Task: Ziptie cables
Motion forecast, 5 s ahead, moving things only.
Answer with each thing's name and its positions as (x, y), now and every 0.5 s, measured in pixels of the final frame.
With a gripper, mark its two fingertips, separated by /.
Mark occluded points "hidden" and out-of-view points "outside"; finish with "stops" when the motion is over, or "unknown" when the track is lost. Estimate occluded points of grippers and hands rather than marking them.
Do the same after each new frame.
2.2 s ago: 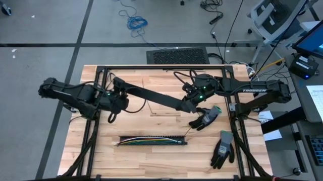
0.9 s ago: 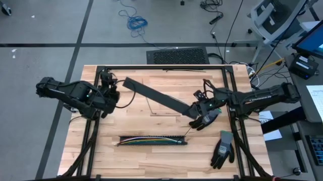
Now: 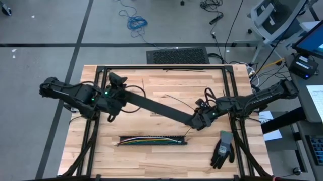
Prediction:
long black cable duct cover: (158, 108) (157, 103) (159, 100) (157, 98) (155, 102) (153, 103) (152, 101) (154, 97) (156, 100) (159, 103) (165, 102)
robot's left gripper: (127, 78)/(127, 84) (126, 85)/(124, 90) (125, 81)/(124, 86) (129, 83)/(128, 88) (131, 82)/(130, 87) (131, 83)/(130, 86) (131, 82)/(131, 83) (126, 86)/(126, 86) (134, 93)/(134, 94) (133, 98)/(133, 99) (148, 99)/(148, 99)
robot's right gripper: (185, 124)/(185, 124) (185, 122)/(185, 122) (183, 119)/(183, 119) (179, 119)/(179, 119) (179, 123)/(179, 123) (178, 124)/(178, 124) (177, 119)/(177, 118) (177, 97)/(179, 91) (189, 82)/(192, 73) (206, 73)/(211, 63) (182, 100)/(182, 90)

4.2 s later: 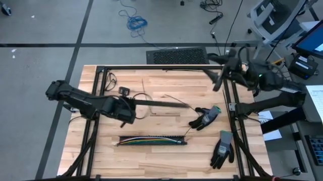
long black cable duct cover: (155, 103) (162, 103) (168, 102) (174, 103) (177, 106) stops
robot's left gripper: (131, 100)/(130, 100) (142, 98)/(142, 98) (149, 101)/(149, 101) (151, 105)/(151, 105) (152, 104)/(152, 105) stops
robot's right gripper: (200, 69)/(204, 60) (196, 89)/(197, 79) (177, 108)/(176, 99) (171, 106)/(170, 98) (170, 110)/(168, 103) (168, 111)/(167, 104) (168, 108)/(167, 101) (168, 109)/(167, 103) stops

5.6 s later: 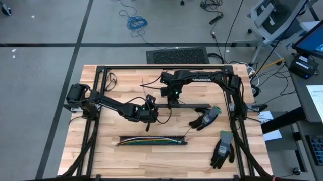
long black cable duct cover: (180, 106) (178, 105) (176, 116) (176, 120) (176, 120) (176, 120) (176, 120) (176, 118) (175, 111) (169, 100) (166, 95)
grey and black work glove: (206, 118) (206, 118) (209, 125) (209, 125) (209, 125) (209, 125) (209, 125) (208, 121) (208, 117) stops
robot's left gripper: (155, 103)/(154, 104) (153, 99)/(153, 100) (142, 82)/(142, 83) (130, 75)/(131, 76) (141, 101)/(141, 102) (149, 120)/(150, 122) (148, 114)/(150, 121) (148, 120)/(149, 124) (148, 118)/(148, 118) (147, 97)/(147, 97) (145, 94)/(145, 94)
robot's right gripper: (169, 109)/(168, 105) (167, 107)/(167, 105) (167, 107)/(167, 105) (167, 104)/(167, 102) (177, 94)/(177, 90) (199, 97)/(199, 93) (203, 99)/(203, 95) (201, 98)/(202, 94) (199, 97)/(200, 93) (195, 95)/(196, 91) (185, 98)/(186, 91)

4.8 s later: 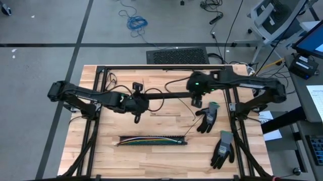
long black cable duct cover: (166, 96) (166, 95) (166, 94) (171, 87) (175, 81) (171, 86) (173, 79) (173, 80) stops
robot's left gripper: (146, 94)/(146, 94) (145, 94)/(145, 94) (144, 93)/(144, 93) (144, 91)/(144, 91) (133, 79)/(133, 79) (130, 74)/(130, 74) (136, 84)/(137, 86) (129, 76)/(131, 82) (139, 78)/(140, 84) (145, 82)/(146, 88) (145, 80)/(145, 84)
robot's right gripper: (189, 96)/(190, 91) (180, 98)/(181, 90) (177, 96)/(178, 89) (178, 94)/(178, 94) (188, 81)/(188, 81) (183, 84)/(183, 84) (183, 76)/(183, 76) (187, 76)/(187, 76) (187, 79)/(187, 79) stops

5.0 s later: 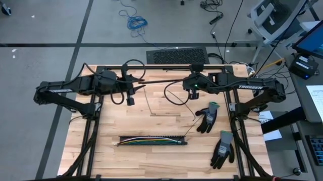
long black cable duct cover: (171, 81) (171, 80) (161, 81) (150, 90) (154, 102) (159, 106) (164, 109) stops
robot's left gripper: (145, 80)/(145, 84) (146, 80)/(146, 80) (144, 81)/(144, 81) (136, 90)/(136, 90) (142, 109)/(142, 109) (146, 113)/(146, 113) stops
robot's right gripper: (186, 78)/(186, 78) (185, 78)/(185, 78) (181, 80)/(183, 74) (183, 79)/(187, 72) (177, 99)/(178, 93) (168, 110)/(168, 104) (165, 110)/(164, 102) (168, 112)/(166, 103) (169, 114)/(166, 106) (168, 113)/(166, 105) (167, 110)/(165, 102)

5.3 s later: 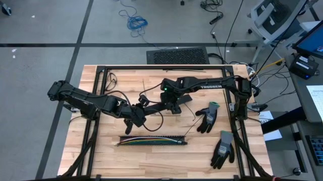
long black cable duct cover: (163, 106) (163, 106) (163, 106) (163, 106) (170, 101) (169, 102) (173, 114) (178, 126) (182, 138) (180, 140) (178, 140)
robot's left gripper: (147, 112)/(147, 112) (147, 111)/(147, 111) (147, 110)/(147, 110) (145, 108)/(142, 113) (134, 100)/(131, 106) (123, 92)/(124, 99) (121, 93)/(122, 99) (133, 110)/(134, 115) (127, 118)/(129, 122) (119, 117)/(121, 121) (122, 121)/(125, 126)
robot's right gripper: (167, 109)/(165, 101) (167, 108)/(165, 102) (167, 109)/(165, 102) (166, 109)/(165, 102) (169, 105)/(168, 98) (168, 106)/(168, 99) (181, 119)/(182, 111) (183, 134)/(185, 126) (180, 142)/(179, 134) (177, 143)/(178, 136) (174, 143)/(175, 136)

